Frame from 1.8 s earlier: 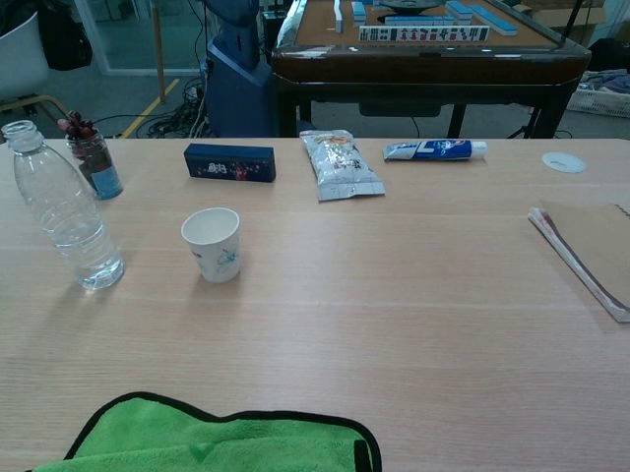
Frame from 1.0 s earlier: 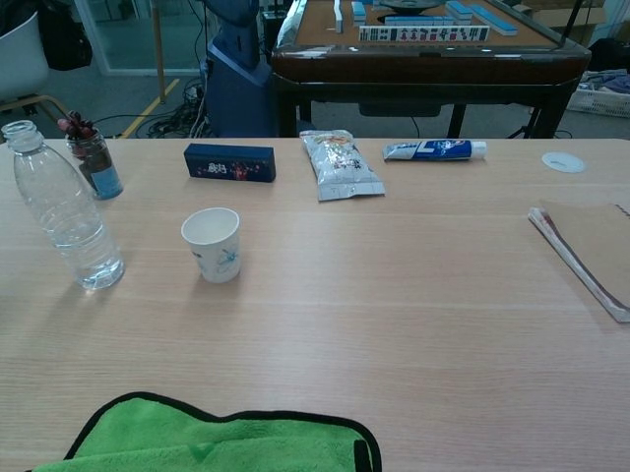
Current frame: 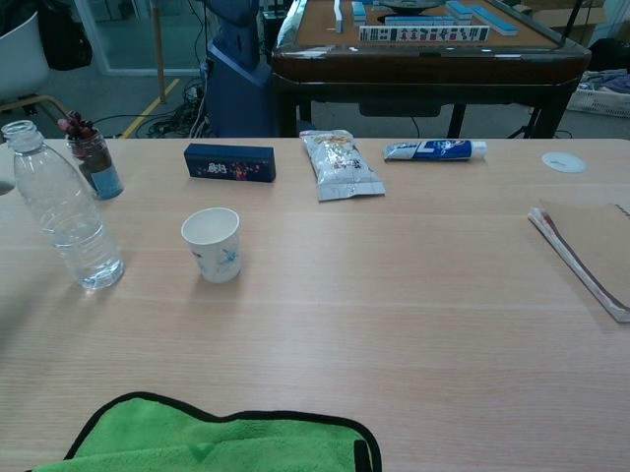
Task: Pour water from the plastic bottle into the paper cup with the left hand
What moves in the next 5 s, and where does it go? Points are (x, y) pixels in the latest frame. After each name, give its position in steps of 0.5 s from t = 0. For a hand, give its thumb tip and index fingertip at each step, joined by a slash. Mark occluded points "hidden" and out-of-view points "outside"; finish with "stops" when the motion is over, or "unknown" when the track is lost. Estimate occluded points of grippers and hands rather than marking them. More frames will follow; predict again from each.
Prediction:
clear plastic water bottle: (65, 209) (65, 209) (65, 209) (66, 209) (75, 209) (86, 208) (92, 208) (96, 207) stops
left robot hand: (0, 280)/(13, 186) (13, 279)/(25, 187) (36, 274)/(39, 188) (60, 266)/(55, 185) (80, 259)/(67, 182) (96, 258)/(80, 183) (108, 258)/(94, 184) (115, 249)/(99, 177) (122, 240)/(100, 173) (124, 235)/(101, 173) (126, 232)/(101, 175)

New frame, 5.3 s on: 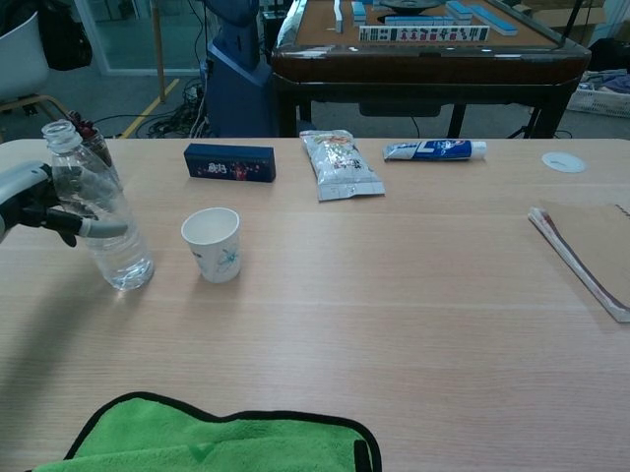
clear plastic water bottle: (99, 209) (100, 215) (107, 211) (117, 205) (125, 201) (137, 199) (136, 188) (127, 181) (124, 186) stops
left robot hand: (126, 228)/(99, 174) (129, 227)/(98, 179) (139, 217)/(103, 171) (149, 221)/(121, 168) (154, 229)/(134, 176) (161, 232)/(147, 188) (159, 218)/(144, 177) (150, 210)/(137, 171) (145, 215)/(135, 176) (144, 220)/(137, 181) (145, 220)/(141, 182)

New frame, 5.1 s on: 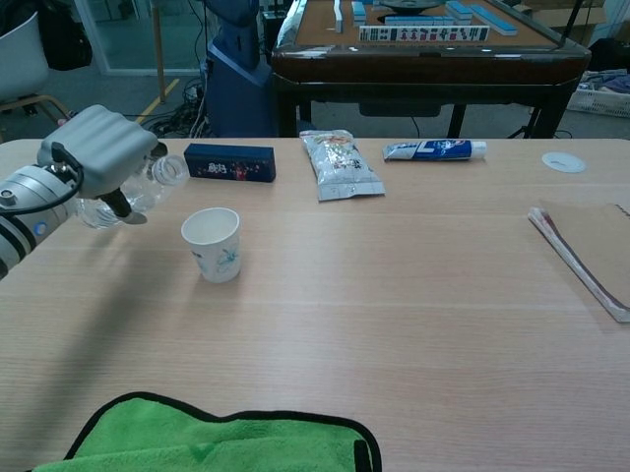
clear plastic water bottle: (125, 191) (119, 196) (117, 201) (122, 201) (123, 197) (122, 190) (120, 186) (116, 186) (114, 182) (113, 189) (118, 200)
left robot hand: (146, 220)/(142, 182) (134, 227)/(137, 190) (131, 234)/(138, 198) (134, 235)/(143, 200) (135, 231)/(145, 198) (135, 226)/(146, 194) (132, 222)/(144, 191) (129, 222)/(141, 192) (127, 219)/(139, 189) (126, 225)/(138, 192) (137, 233)/(140, 195)

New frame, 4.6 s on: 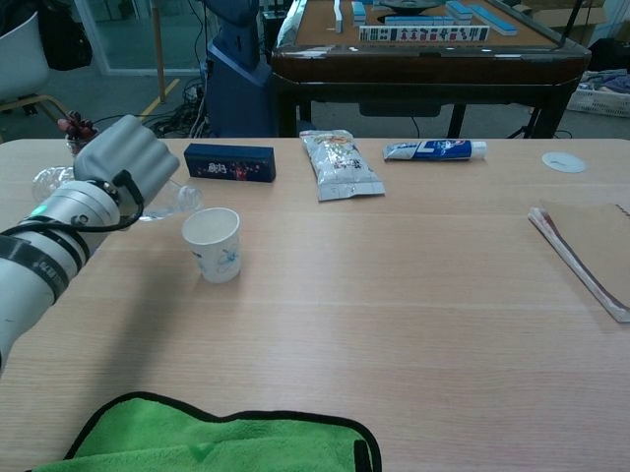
clear plastic water bottle: (113, 192) (119, 204) (121, 198) (121, 199) (132, 194) (134, 191) (123, 193) (113, 193) (108, 196) (106, 201) (102, 203)
left robot hand: (126, 227)/(138, 194) (141, 235)/(141, 196) (146, 220)/(141, 179) (151, 221)/(141, 181) (161, 214)/(148, 177) (163, 208)/(146, 175) (153, 206)/(132, 175) (144, 203)/(121, 172) (139, 205)/(114, 174) (136, 210)/(112, 177) (131, 216)/(107, 175)

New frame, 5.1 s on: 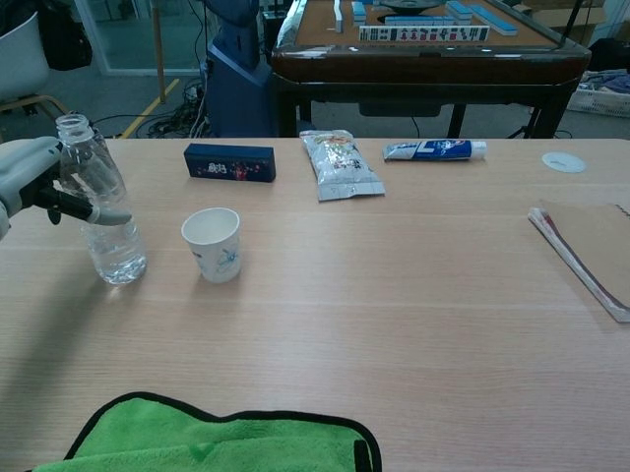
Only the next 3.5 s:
left robot hand: (130, 217)/(106, 174) (125, 226)/(108, 164) (121, 226)/(104, 153) (104, 226)/(92, 147) (69, 239)/(71, 157) (23, 264)/(47, 170) (0, 284)/(10, 181) outside

